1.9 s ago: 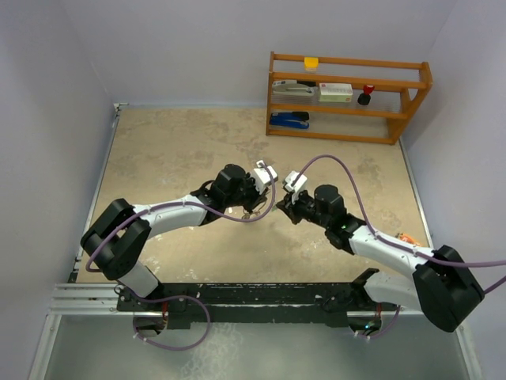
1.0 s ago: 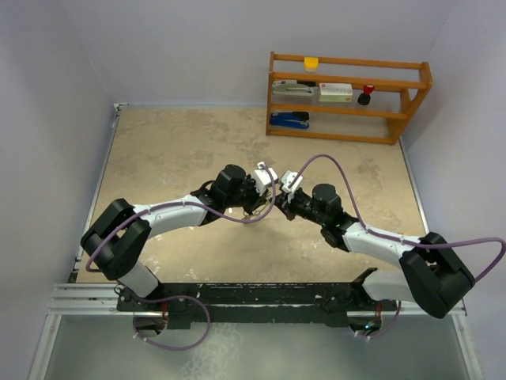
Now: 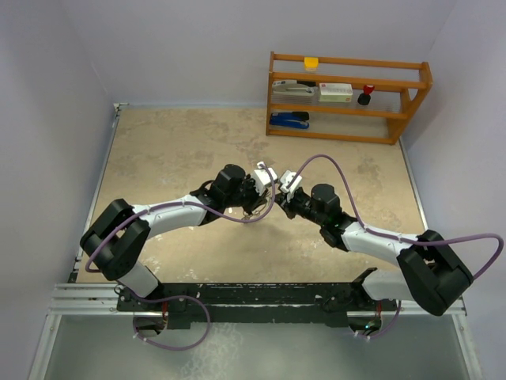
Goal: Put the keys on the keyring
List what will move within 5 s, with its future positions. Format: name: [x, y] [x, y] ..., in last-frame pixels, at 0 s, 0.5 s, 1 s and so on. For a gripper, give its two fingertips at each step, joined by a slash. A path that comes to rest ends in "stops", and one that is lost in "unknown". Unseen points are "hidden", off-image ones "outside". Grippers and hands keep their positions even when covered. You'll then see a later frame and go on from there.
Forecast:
robot's left gripper: [266, 200]/[267, 201] [267, 201]/[268, 202] [267, 200]/[268, 201] [268, 190]/[269, 191] [269, 189]/[270, 190] [269, 190]/[270, 191] stops
robot's right gripper: [272, 197]/[272, 197] [274, 196]/[274, 196] [275, 192]/[275, 192] [274, 194]/[274, 194] [273, 197]/[273, 197] [272, 195]/[272, 195] [273, 193]/[273, 193] [273, 191]/[273, 191] [274, 190]/[274, 190] [276, 187]/[276, 187] [277, 183]/[277, 183]

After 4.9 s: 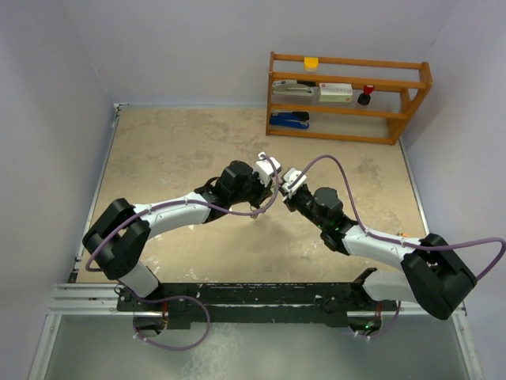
robot's left gripper: [271, 192]/[272, 194] [272, 191]/[274, 192] [271, 199]/[272, 200] [269, 201]/[270, 202] [276, 204]/[276, 206] [278, 204]/[279, 206] [278, 204]/[278, 206] [275, 204]/[276, 206] [274, 202]/[274, 204] [278, 195]/[278, 196] [281, 199]/[281, 201]
robot's right gripper: [277, 184]/[277, 184] [278, 182]/[278, 182] [282, 177]/[282, 177] [280, 181]/[291, 175] [299, 178]/[317, 175] [304, 175]/[322, 173] [296, 183]/[312, 179] [285, 191]/[297, 186] [281, 194]/[293, 189] [283, 204]/[295, 196] [284, 201]/[292, 195]

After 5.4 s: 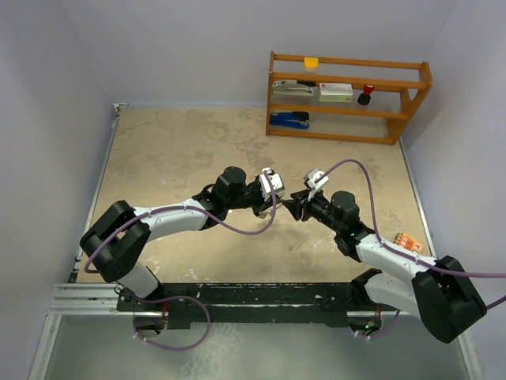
robot's right gripper: [283, 200]/[289, 195] [282, 201]/[288, 195] [284, 196]/[285, 195] [288, 190]/[290, 188] [285, 200]/[291, 194] [286, 208]/[292, 201] [284, 214]/[289, 206] [282, 212]/[287, 206] [281, 206]/[284, 202] [282, 202]/[283, 200] [284, 199]/[284, 199]

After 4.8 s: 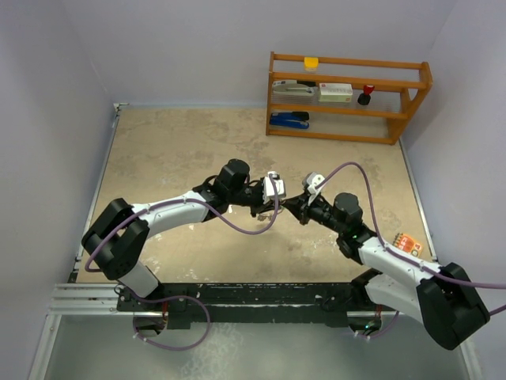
large metal keyring with clips: [270, 210] [270, 209] [270, 208] [270, 207] [281, 200] [294, 192] [296, 193] [284, 197] [279, 200] [290, 205] [294, 207]
key with green tag: [284, 203] [287, 201] [289, 200] [290, 198] [292, 190] [293, 180] [294, 178] [292, 182] [294, 188] [300, 197] [298, 208]
robot's left gripper: [281, 206]/[281, 208] [279, 204]/[280, 206] [278, 203]/[279, 204] [279, 201]/[279, 203] [271, 189]/[273, 194] [266, 184]/[269, 189] [263, 181]/[267, 186] [247, 170]/[252, 174] stops
robot's right gripper: [282, 201]/[282, 201] [289, 196]/[289, 196] [290, 198]/[290, 198] [292, 197]/[292, 197] [294, 178]/[294, 178] [295, 176]/[295, 176] [295, 176]/[295, 176] [293, 179]/[293, 179] [292, 183]/[292, 183] [303, 193]/[307, 192] [300, 198]/[306, 196]

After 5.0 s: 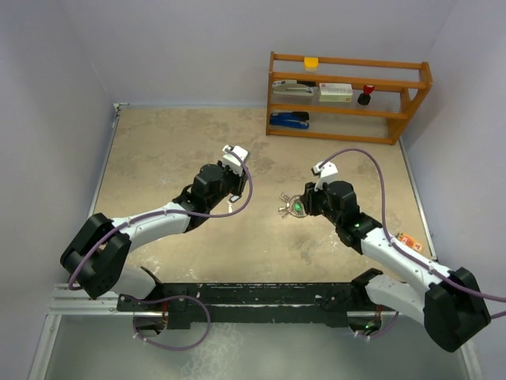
robot's right gripper: [301, 197]/[307, 194] [289, 201]/[295, 199] [278, 202]/[285, 198] [278, 210]/[285, 205] [279, 211]/[285, 207] [278, 203]/[280, 201] [277, 201]/[280, 198] [281, 204]/[284, 201] stops

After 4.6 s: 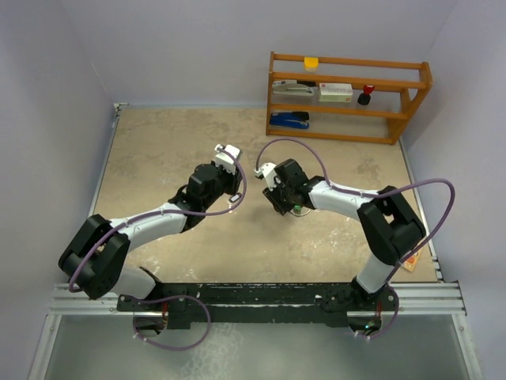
large metal keyring with clips: [298, 207] [297, 210] [297, 212] [289, 209] [276, 202] [275, 202] [269, 200] [266, 194] [263, 195] [268, 209] [273, 219]
key with green tag: [297, 209] [297, 211] [297, 212] [288, 206] [275, 195] [274, 195] [274, 197] [270, 199] [267, 201] [266, 207] [268, 216]
robot's left gripper: [237, 170]/[243, 173] [236, 170]/[242, 173] [234, 170]/[240, 173] [235, 173]/[241, 176] [239, 172]/[245, 175] [240, 171]/[246, 174] [246, 174]/[251, 176] [251, 173]/[256, 175] [257, 174]/[261, 175] [243, 168]/[248, 169] [241, 169]/[246, 170]
robot's right gripper: [276, 209]/[280, 204] [279, 207]/[282, 203] [280, 204]/[280, 204] [273, 186]/[273, 186] [272, 186]/[272, 186] [271, 183]/[271, 183] [270, 178]/[270, 178] [267, 171]/[267, 171] [264, 170]/[264, 170] [270, 192]/[270, 192] [284, 198]/[288, 196]

